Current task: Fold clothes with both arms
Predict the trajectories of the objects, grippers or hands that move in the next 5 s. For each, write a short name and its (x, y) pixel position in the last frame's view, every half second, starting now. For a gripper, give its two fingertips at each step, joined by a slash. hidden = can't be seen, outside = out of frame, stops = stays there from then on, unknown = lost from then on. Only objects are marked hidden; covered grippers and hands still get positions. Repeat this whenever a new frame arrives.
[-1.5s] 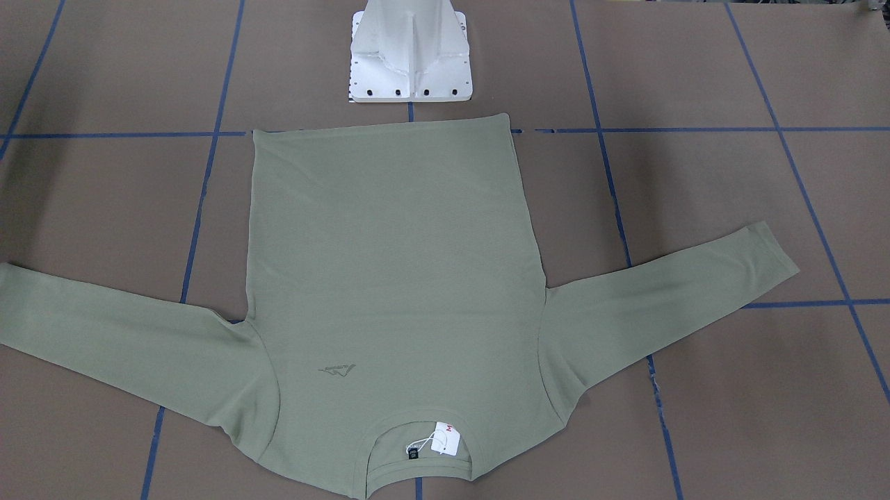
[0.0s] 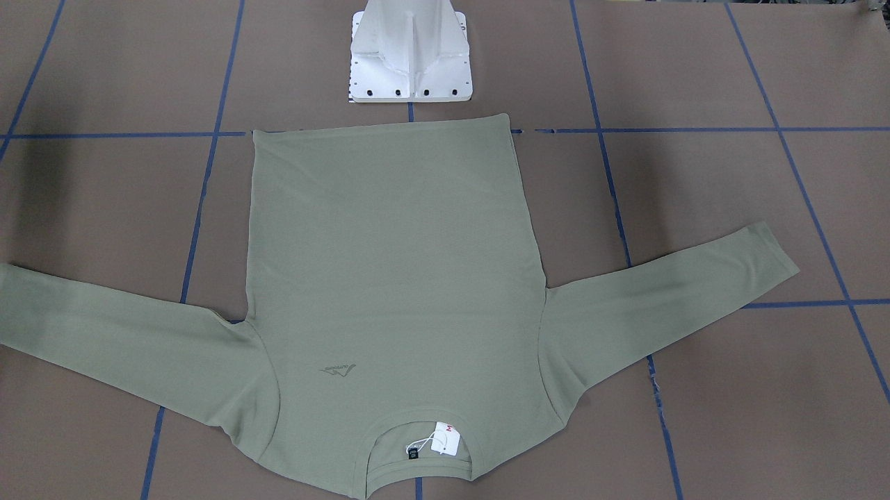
robot's right gripper: outside outside outside (7, 283)/outside (10, 283)/outside (9, 287)/outside outside (5, 293)/outside (11, 285)/outside (9, 283)/outside (5, 291)/outside

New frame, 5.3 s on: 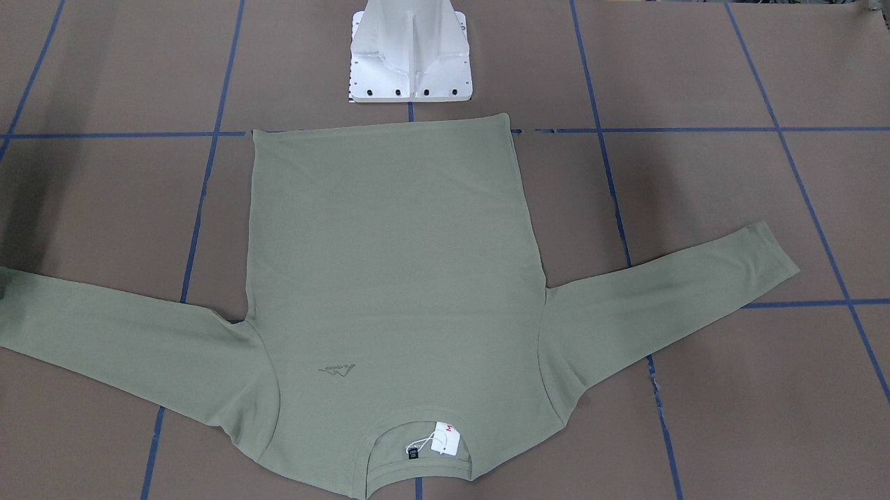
green long-sleeved shirt: (389, 308) (389, 308) (400, 308) (412, 307) (422, 307) (425, 306) stops
robot's left gripper: outside outside outside outside outside outside outside outside outside/(889, 268) (847, 269)/(804, 270) (795, 248)/(756, 254)
robot's right gripper: (1, 296)/outside (2, 300)/outside (39, 307)/(37, 308) (198, 308)/(197, 309) (404, 273)/(403, 274) (526, 248)/(524, 249) (528, 250)/(526, 251) (564, 229)/(527, 246) (546, 233)/(493, 249) (436, 245)/(377, 250) (297, 247)/(233, 253)

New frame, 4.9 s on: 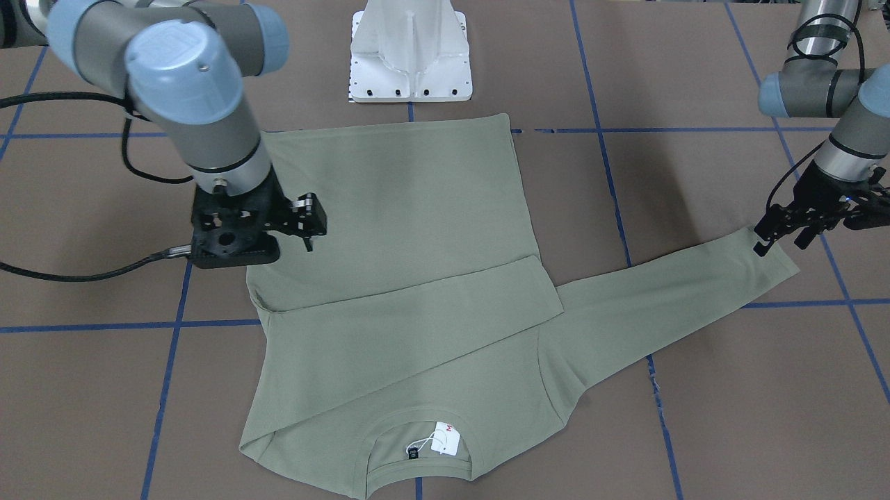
green long-sleeved shirt: (431, 304) (431, 304) (431, 304) (431, 304) (431, 304) (431, 304) (431, 304) (431, 304) (427, 306) (419, 306) (411, 306)
robot's left gripper: (797, 249)/(758, 254) (800, 249)/(760, 258) (797, 248)/(758, 258) (795, 248)/(759, 257) (792, 249)/(759, 257) (788, 251)/(761, 258) (779, 254)/(767, 257) (766, 254)/(765, 254) (728, 256)/(726, 256) (648, 280)/(645, 280) (502, 263)/(500, 263)
robot's right gripper: (311, 247)/(247, 252) (244, 248)/(180, 256) (236, 246)/(171, 254) (236, 243)/(171, 252) (237, 242)/(172, 251) (237, 242)/(172, 251) (237, 240)/(171, 249) (232, 241)/(166, 250) (214, 237)/(148, 244) (177, 222)/(112, 227) (155, 220)/(90, 223)

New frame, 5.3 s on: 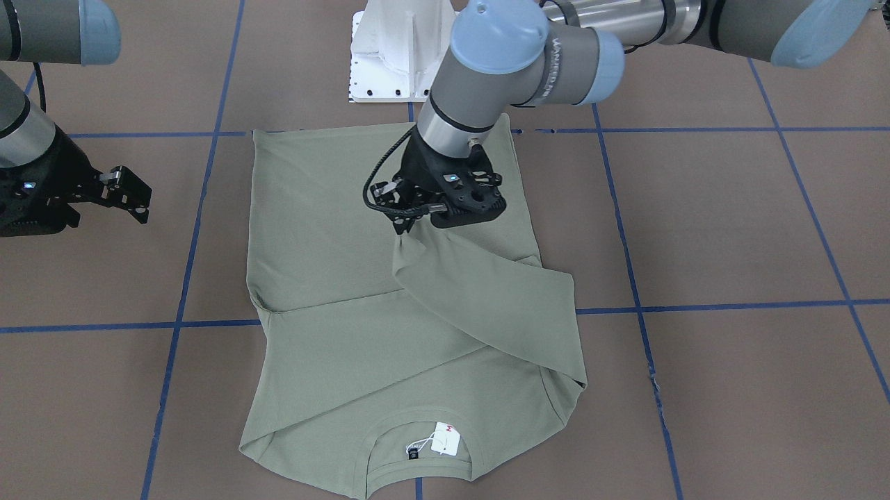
robot's left gripper: (402, 230)/(399, 231) (325, 232)/(323, 233) (312, 229)/(310, 229) (289, 222)/(265, 224) (313, 223)/(261, 226) (390, 213)/(339, 212) (495, 175)/(446, 168) (542, 146)/(493, 138) stops
robot's right gripper: (145, 218)/(82, 222) (142, 218)/(79, 222) (140, 219)/(77, 222) (140, 219)/(77, 222) (143, 218)/(80, 222) (179, 213)/(121, 218) (235, 184)/(186, 187) (273, 147)/(229, 149) (281, 136)/(238, 138) stops

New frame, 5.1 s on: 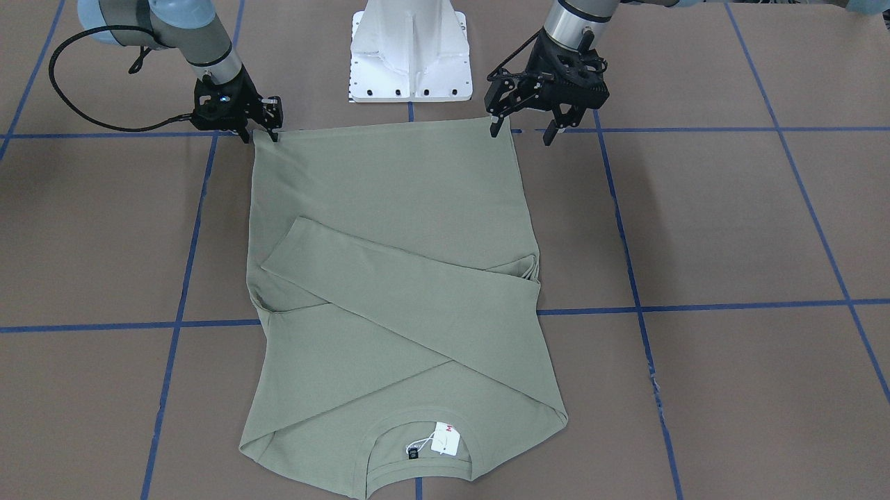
green long-sleeved shirt: (399, 306) (399, 306) (399, 306) (399, 306) (399, 306) (399, 306) (399, 306) (399, 306) (399, 305) (399, 302) (398, 273)
robot's left gripper: (543, 144)/(494, 136) (542, 145)/(494, 136) (534, 139)/(488, 133) (520, 115)/(478, 116) (526, 119)/(489, 125) (520, 118)/(488, 124) (511, 121)/(481, 126) (506, 122)/(484, 126) (505, 121)/(490, 124) (499, 112)/(498, 112) (502, 80)/(500, 80)
robot's right gripper: (279, 139)/(246, 140) (266, 140)/(264, 141) (271, 132)/(270, 132) (274, 128)/(272, 128) (273, 129)/(272, 129) (274, 129)/(272, 129) (272, 130)/(271, 130) (267, 130)/(266, 130) (267, 131)/(265, 131) (267, 129)/(265, 129) (268, 99)/(267, 99)

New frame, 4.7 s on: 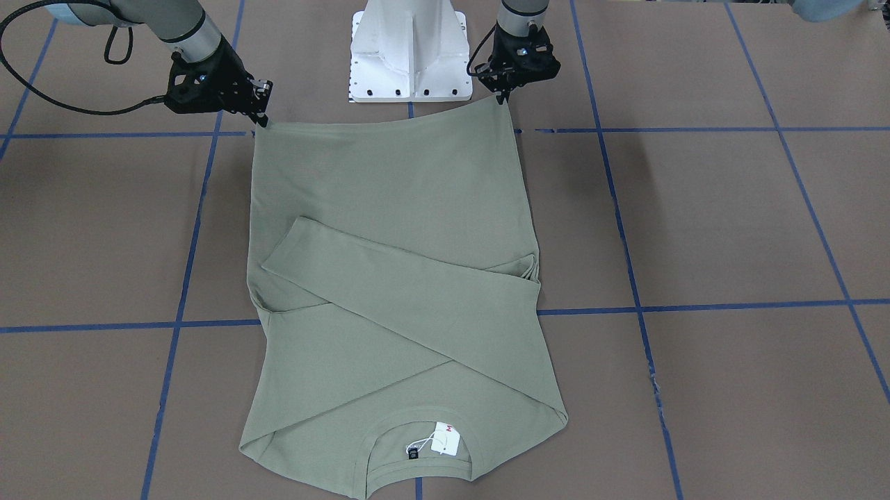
green long-sleeved shirt: (399, 301) (397, 259) (396, 241) (395, 239) (395, 236) (397, 260) (399, 287) stops
robot's left gripper: (501, 102)/(500, 102) (498, 69)/(497, 69) (501, 31)/(499, 31) (507, 42)/(505, 42) (532, 79)/(530, 79) (545, 144)/(543, 144) (573, 218)/(571, 218) (568, 289)/(566, 289) (566, 328)/(564, 328) (562, 340)/(560, 341) (567, 340)/(550, 342)
robot's right gripper: (266, 124)/(264, 125) (269, 78)/(268, 79) (260, 30)/(259, 30) (259, 50)/(258, 51) (252, 96)/(250, 96) (243, 171)/(242, 171) (245, 258)/(243, 258) (236, 316)/(235, 316) (242, 338)/(240, 337) (245, 354)/(243, 354) (252, 359)/(234, 354)

